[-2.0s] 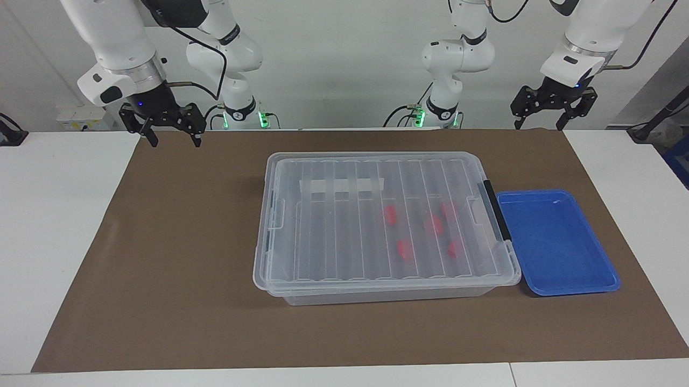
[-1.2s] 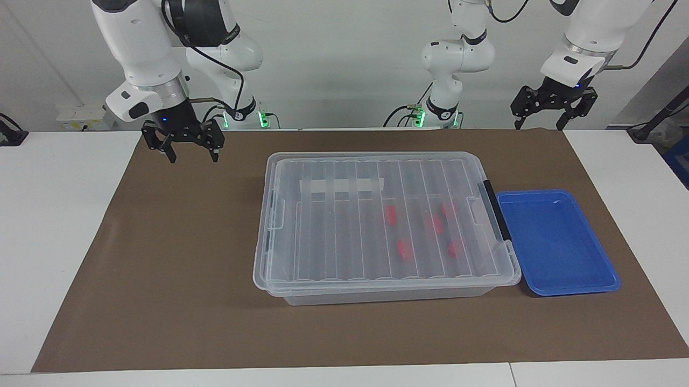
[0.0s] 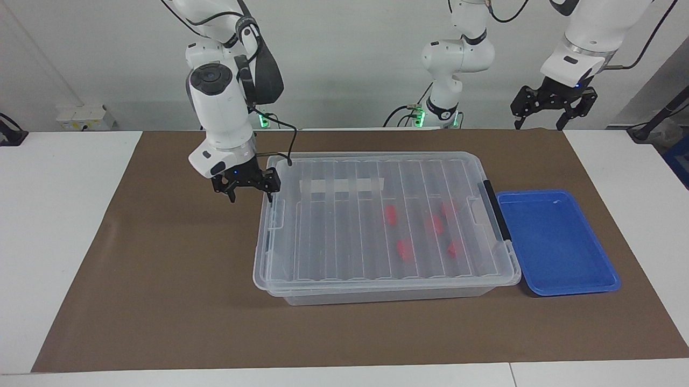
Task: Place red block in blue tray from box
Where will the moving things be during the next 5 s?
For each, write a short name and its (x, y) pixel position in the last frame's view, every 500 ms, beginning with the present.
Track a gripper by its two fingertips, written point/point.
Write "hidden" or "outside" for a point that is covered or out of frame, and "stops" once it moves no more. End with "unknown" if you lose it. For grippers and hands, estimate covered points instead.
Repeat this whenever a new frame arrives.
clear plastic box lid: (380, 218) (380, 218) (361, 219) (327, 219) (307, 219) (292, 219) stops
red block: (434, 225) (434, 225) (434, 225) (434, 225) (434, 225) (434, 225) (434, 225) (434, 225) (434, 225) (436, 225) (454, 214)
robot's left gripper: (520, 127)/(559, 127) (520, 127)/(558, 127) (518, 129)/(556, 128) (513, 140)/(547, 134) (472, 178)/(499, 166) (449, 219)/(473, 206) (423, 234)/(444, 219) (423, 235)/(444, 220) (421, 234)/(443, 220) (429, 232)/(438, 227) (442, 222)/(451, 217)
robot's right gripper: (235, 200)/(269, 200) (236, 200)/(270, 200) (222, 201)/(256, 201) (186, 208)/(221, 203) (168, 210)/(203, 202) (154, 213)/(189, 201) (155, 209)/(191, 199) (194, 175)/(231, 175) (184, 152)/(223, 155) (175, 150)/(213, 154) (171, 151)/(209, 155)

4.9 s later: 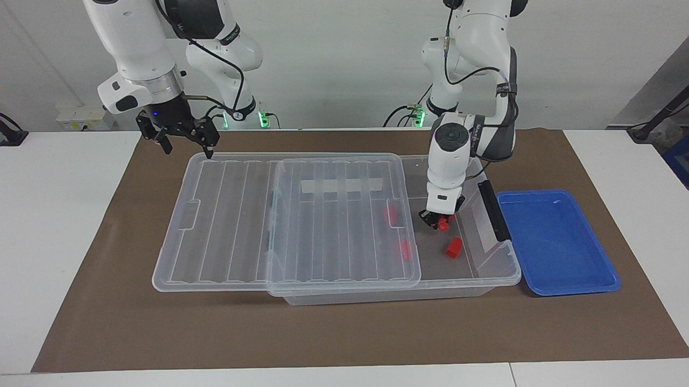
clear plastic box lid: (289, 219) (289, 219) (289, 219) (289, 219) (292, 219) (316, 219) (340, 219) (360, 219) (375, 218) stops
red block: (441, 221) (495, 190) (558, 171) (587, 186) (558, 220) (548, 230) stops
robot's left gripper: (436, 228)/(444, 223) (478, 192)/(489, 187) (553, 162)/(566, 160) (578, 186)/(591, 186) (550, 221)/(561, 221) (541, 232)/(552, 232) (540, 232)/(552, 233) (537, 228)/(564, 229) (560, 199)/(592, 202) (554, 170)/(589, 171) (540, 155)/(576, 156)
robot's right gripper: (171, 151)/(209, 155) (168, 154)/(206, 158) (160, 185)/(167, 187) (157, 202)/(158, 202) (173, 209)/(173, 209) (198, 211)/(198, 211) (224, 209)/(224, 209) (247, 208)/(247, 208) (256, 207)/(257, 207) (260, 206)/(261, 206) (254, 207)/(255, 207)

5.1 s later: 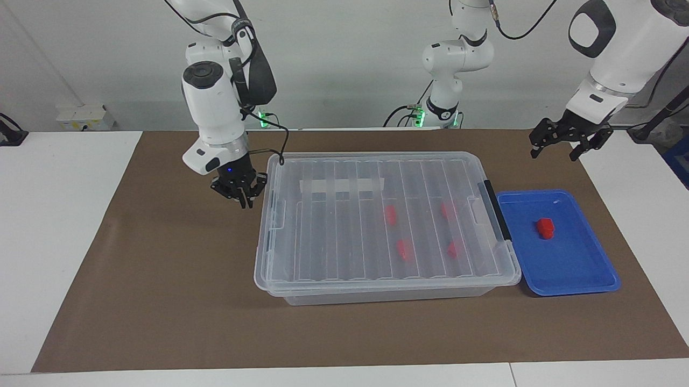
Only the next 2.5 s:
robot's left gripper: (536, 155)/(572, 158) (501, 160)/(536, 160) (508, 159)/(544, 159) (515, 135)/(553, 135) (517, 129)/(555, 129) (519, 122)/(557, 121)
robot's right gripper: (244, 206)/(249, 205) (189, 182)/(221, 184) (168, 153)/(206, 155) (163, 141)/(203, 143) stops

